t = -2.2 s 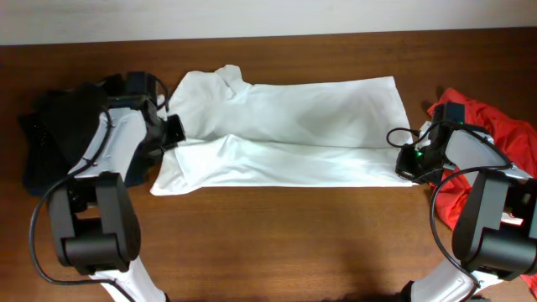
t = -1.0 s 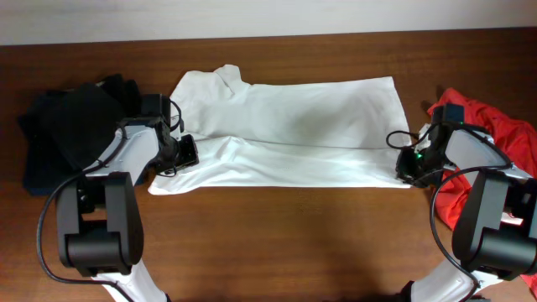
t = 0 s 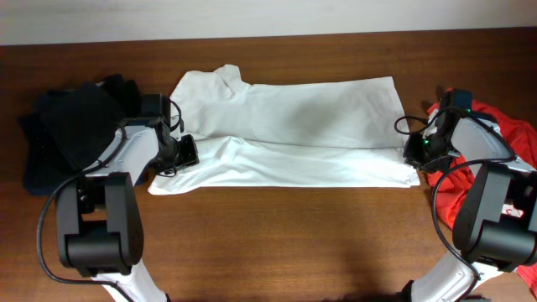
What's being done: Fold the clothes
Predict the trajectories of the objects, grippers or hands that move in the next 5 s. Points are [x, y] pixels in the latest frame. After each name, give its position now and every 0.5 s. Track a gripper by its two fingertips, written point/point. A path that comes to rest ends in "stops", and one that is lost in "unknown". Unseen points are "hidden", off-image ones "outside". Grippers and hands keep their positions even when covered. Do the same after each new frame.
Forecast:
white T-shirt: [284, 135] [284, 135] [284, 135] [284, 135] [284, 135] [283, 136] [282, 138] [283, 149] [286, 168] [288, 176] [288, 176]
robot's left gripper: [182, 164]/[195, 159] [182, 164]/[195, 159] [182, 164]/[195, 159] [182, 164]/[195, 159] [182, 164]/[195, 159] [181, 169]/[195, 164] [179, 172]/[195, 167] [179, 175]/[195, 169] [177, 212]/[194, 206] [163, 154]/[189, 148] [171, 108]/[195, 106]
robot's right gripper: [407, 163]/[413, 165] [405, 159]/[416, 163] [406, 158]/[415, 162] [410, 163]/[410, 163] [410, 128]/[421, 133] [402, 164]/[415, 169] [400, 166]/[415, 171] [403, 171]/[403, 171] [418, 211]/[419, 211] [418, 180]/[440, 191] [417, 171]/[440, 182]

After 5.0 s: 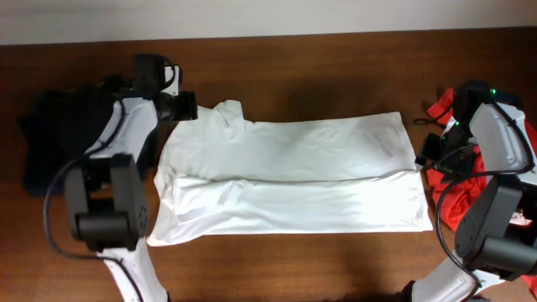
white T-shirt: [288, 176] [288, 176] [288, 176] [288, 176] [289, 180] [290, 195] [291, 202] stops
robot's left gripper: [171, 108]/[195, 106] [187, 120]/[187, 120] [195, 122]/[195, 122] [195, 123]/[195, 123] [194, 129]/[194, 129] [174, 155]/[174, 155] [169, 176]/[169, 176] [171, 206]/[171, 206] [166, 209]/[176, 205] [164, 209]/[178, 205] [160, 208]/[175, 203]
robot's right gripper: [417, 171]/[440, 182] [416, 163]/[440, 174] [403, 105]/[429, 112] [389, 112]/[399, 114] [405, 133]/[405, 134] [423, 161]/[423, 161] [428, 180]/[428, 180] [423, 200]/[426, 201] [419, 203]/[428, 206] stops

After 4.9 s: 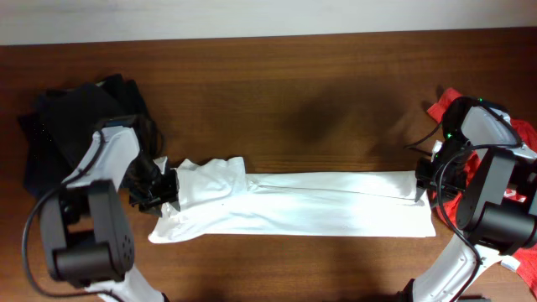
robot's left gripper: [163, 214]/[178, 209] [165, 191]/[183, 188] [219, 148]/[243, 151] [228, 159]/[246, 162] [232, 179]/[232, 179] [250, 202]/[250, 202] [243, 191]/[257, 194] [189, 186]/[206, 184] [189, 210]/[196, 210] [174, 211]/[186, 209] [234, 207]/[248, 211]

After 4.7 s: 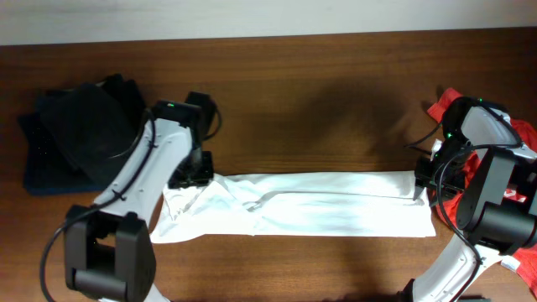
robot's left gripper: [181, 188]/[196, 187] [250, 214]/[264, 220] [252, 217]/[265, 224] [255, 225]/[264, 231] [256, 223]/[257, 224] [271, 194]/[271, 194] [246, 185]/[263, 190] [202, 203]/[218, 204] [197, 215]/[213, 213] [207, 186]/[223, 184] [216, 187]/[230, 185]

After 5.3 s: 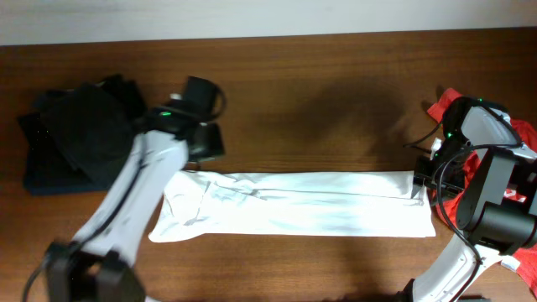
white T-shirt: [293, 204] [293, 204] [293, 204] [293, 204] [294, 204] [293, 204] [287, 203] [261, 204] [258, 204] [258, 204] [245, 203]
robot's left gripper: [187, 152]/[212, 146] [145, 159]/[177, 145] [145, 163]/[177, 149] [145, 164]/[177, 150] [145, 165]/[177, 151] [145, 165]/[177, 151] [145, 165]/[177, 151] [145, 165]/[177, 151] [145, 165]/[177, 151] [145, 168]/[181, 156] [145, 205]/[182, 198]
robot's right gripper: [412, 197]/[431, 204] [406, 204]/[435, 210] [405, 202]/[433, 209] [398, 195]/[424, 203] [405, 196]/[434, 203] [409, 205]/[422, 209] [403, 192]/[404, 192] [324, 193]/[325, 193] [300, 197]/[315, 196] [319, 195]/[339, 193] [362, 189]/[387, 191]

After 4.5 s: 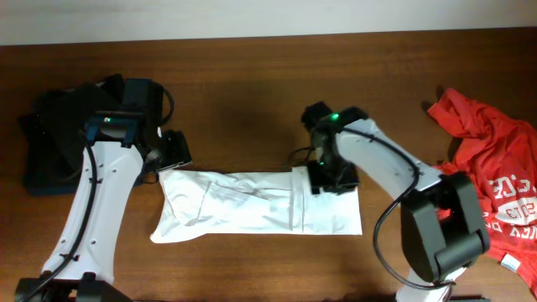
white T-shirt: [258, 204] [245, 203] [233, 202] [221, 201] [244, 203] [263, 204] [265, 205] [268, 206] [270, 211] [272, 214] [278, 223]
robot's left gripper: [145, 168]/[181, 156] [145, 205]/[182, 198] [175, 199]/[183, 197] [143, 182]/[145, 182] [242, 177]/[243, 177] [284, 187]/[285, 188] [249, 132]/[268, 131] [218, 166]/[235, 166] [211, 209]/[226, 207] [237, 149]/[264, 158] [278, 195]/[278, 196]
robot's right gripper: [319, 195]/[339, 193] [362, 189]/[387, 191] [362, 189]/[387, 191] [374, 185]/[402, 188] [375, 185]/[404, 188] [375, 185]/[404, 188] [356, 186]/[385, 189] [319, 186]/[332, 185] [314, 171]/[325, 168] [363, 163]/[382, 165] [365, 163]/[384, 165]

